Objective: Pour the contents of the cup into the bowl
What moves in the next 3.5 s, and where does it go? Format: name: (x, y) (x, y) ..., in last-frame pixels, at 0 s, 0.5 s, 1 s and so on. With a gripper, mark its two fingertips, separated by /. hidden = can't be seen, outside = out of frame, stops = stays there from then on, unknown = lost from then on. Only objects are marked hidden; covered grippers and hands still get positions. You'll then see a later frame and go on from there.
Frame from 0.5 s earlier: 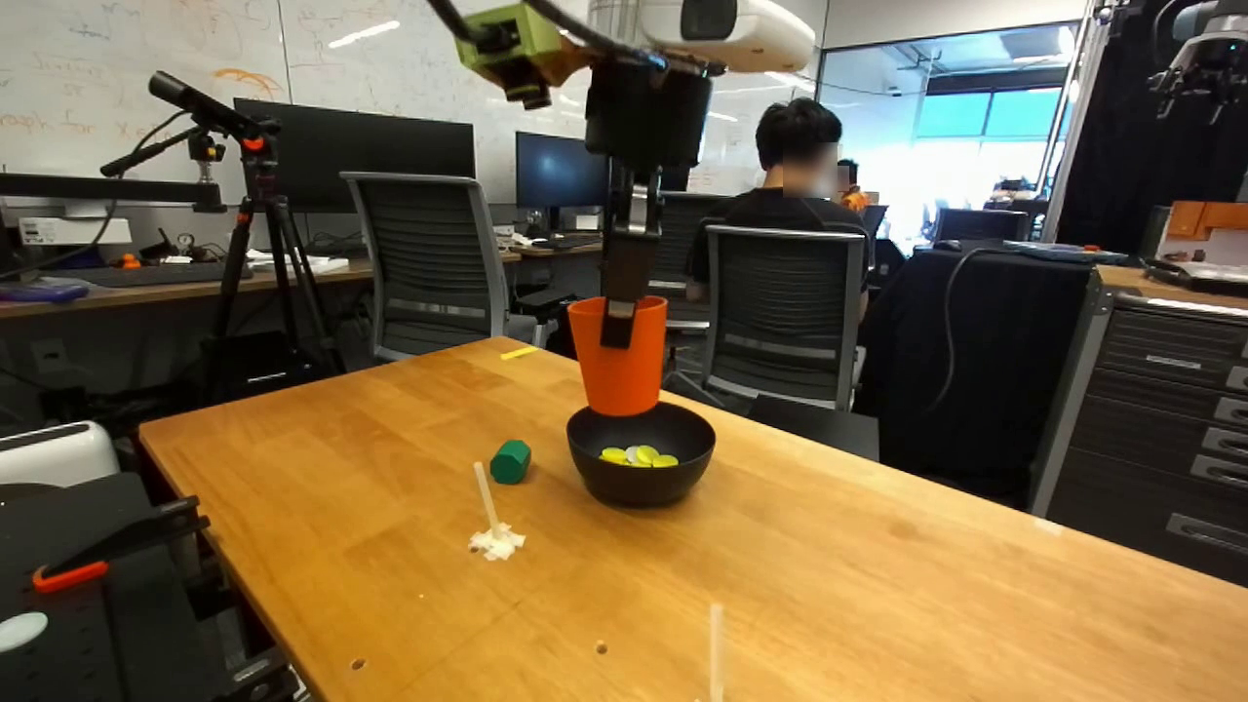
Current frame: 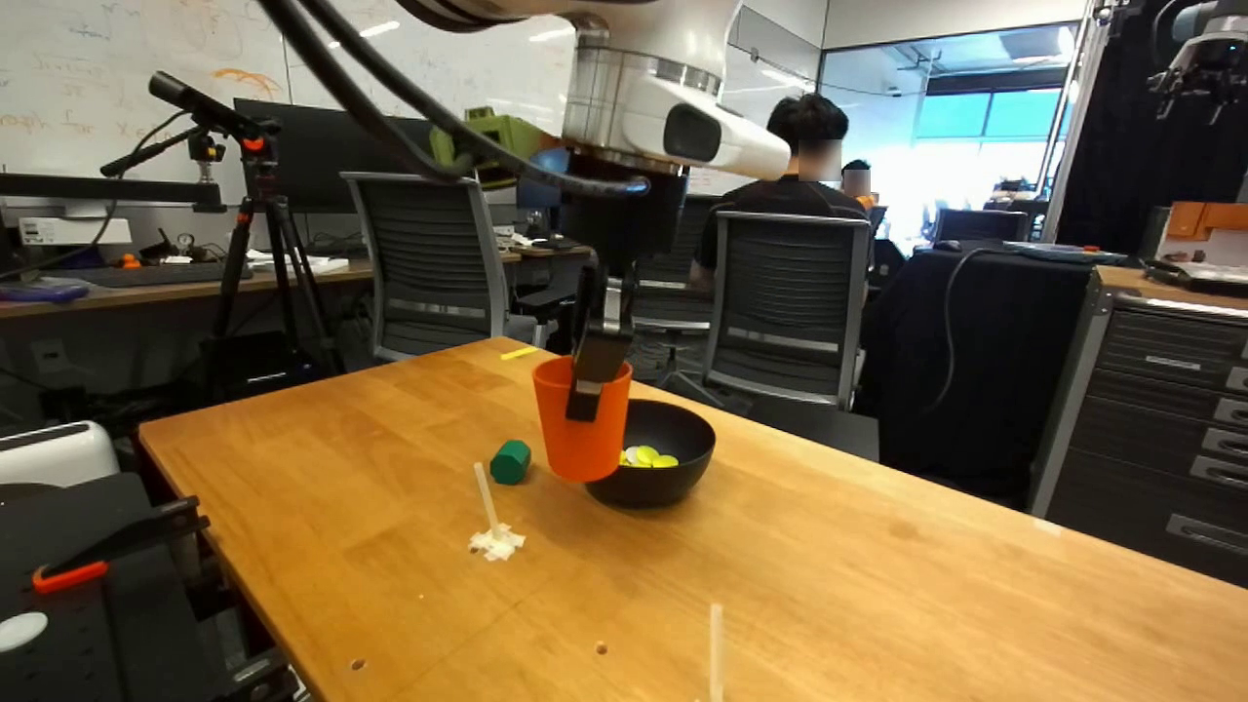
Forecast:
orange plastic cup: (581, 417) (579, 454) (577, 491) (606, 526) (626, 536) (636, 542) stops
gripper: (585, 415)/(585, 412) (564, 455)/(564, 451) (576, 493)/(576, 489) (608, 531)/(607, 527) (635, 541)/(633, 536) (637, 546)/(622, 508) (639, 543)/(614, 480) (632, 456)/(597, 396)

